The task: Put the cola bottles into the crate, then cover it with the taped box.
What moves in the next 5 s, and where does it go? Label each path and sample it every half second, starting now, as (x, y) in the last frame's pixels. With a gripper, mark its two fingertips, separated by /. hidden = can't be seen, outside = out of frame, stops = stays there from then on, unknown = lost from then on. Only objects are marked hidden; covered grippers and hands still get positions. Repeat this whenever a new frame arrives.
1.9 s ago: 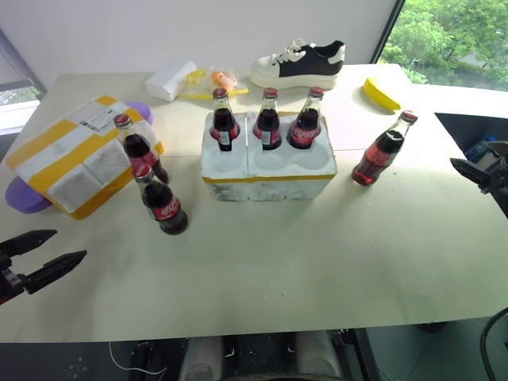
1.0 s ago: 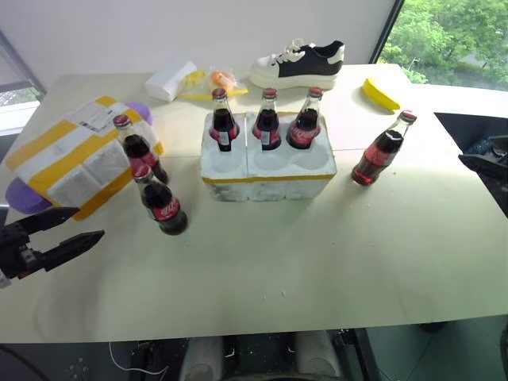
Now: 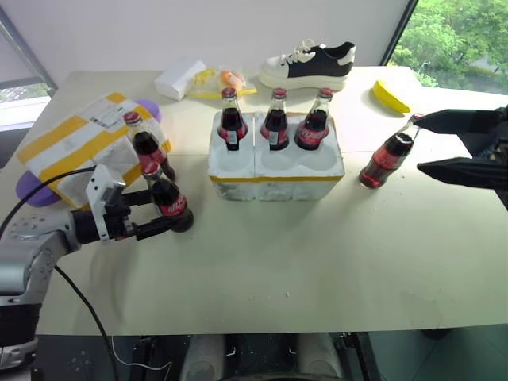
glass cola bottle: (168, 200) (169, 202) (208, 166) (268, 115) (281, 121) (294, 127) (299, 135) (289, 146) stops
glass cola bottle: (150, 149) (150, 149) (156, 148) (160, 148) stops
glass cola bottle: (390, 155) (390, 155) (396, 156) (400, 157) (402, 158) (404, 159) (405, 159) (401, 157) stops
white foam box with yellow tape: (94, 152) (94, 152) (99, 149) (103, 147) (104, 146) (106, 145) (106, 145) (103, 147) stops
left gripper: (164, 194)/(183, 218) (169, 197)/(188, 217) (214, 162)/(227, 187) (274, 117)/(283, 140) (286, 125)/(295, 145) (299, 133)/(307, 151) (304, 133)/(312, 156) (265, 132)/(281, 163) (149, 154)/(180, 169) (131, 153)/(164, 163) (142, 147)/(172, 154)
right gripper: (413, 121)/(417, 166) (406, 121)/(409, 166) (393, 132)/(395, 177) (378, 149)/(377, 194) (378, 150)/(373, 194) (377, 152)/(369, 193) (377, 154)/(367, 193) (369, 152)/(360, 189) (356, 150)/(351, 186) (353, 147)/(348, 182) (352, 144)/(346, 179)

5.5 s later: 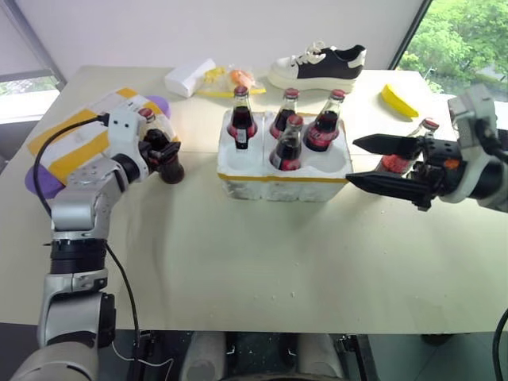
glass cola bottle: (161, 147) (178, 104) (220, 88) (242, 114) (236, 118) (230, 130) (237, 146) stops
left gripper: (152, 140)/(180, 144) (180, 89)/(202, 102) (230, 76)/(247, 96) (252, 100)/(266, 123) (245, 104)/(259, 127) (238, 119)/(252, 141) (245, 143)/(258, 164) (240, 142)/(251, 169) (235, 141)/(245, 174) (236, 140)/(247, 172) (239, 139)/(250, 173)
right gripper: (352, 141)/(345, 176) (353, 144)/(345, 178) (356, 150)/(347, 184) (368, 154)/(355, 187) (368, 151)/(354, 184) (365, 150)/(351, 183) (369, 153)/(355, 184) (391, 162)/(369, 184) (412, 171)/(383, 183) (421, 164)/(389, 172) (414, 157)/(384, 164)

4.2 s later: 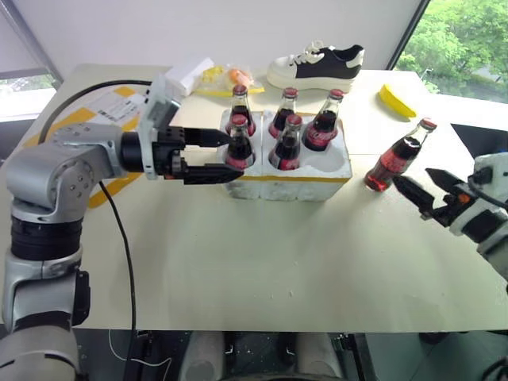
glass cola bottle: (398, 157) (399, 157) (401, 156) (402, 147) (396, 90) (367, 113) (338, 137) (324, 148) stops
left gripper: (234, 141)/(245, 172) (237, 139)/(248, 173) (240, 138)/(252, 173) (242, 137)/(254, 173) (243, 137)/(256, 172) (240, 138)/(254, 173) (238, 138)/(252, 173) (211, 133)/(232, 169) (99, 150)/(130, 180) (24, 188)/(56, 212) (40, 183)/(61, 213)
right gripper: (425, 169)/(392, 178) (418, 161)/(387, 169) (411, 154)/(382, 160) (407, 141)/(378, 147) (395, 89)/(365, 94) (367, 108)/(339, 119) (340, 127)/(312, 145) (348, 123)/(324, 147) (377, 98)/(366, 131) (366, 100)/(360, 138) (373, 95)/(368, 137)

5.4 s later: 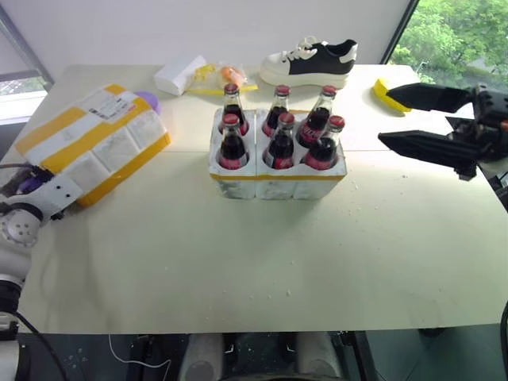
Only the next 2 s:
white foam box with yellow tape: (91, 144) (88, 135) (119, 6) (284, 71) (293, 103)
left gripper: (48, 172)/(64, 199) (48, 162)/(58, 180) (41, 32)/(52, 49) (198, 64)/(200, 80) (214, 81)/(215, 99)
right gripper: (385, 94)/(378, 137) (393, 93)/(384, 134) (395, 102)/(383, 141) (400, 106)/(384, 143) (404, 106)/(386, 142)

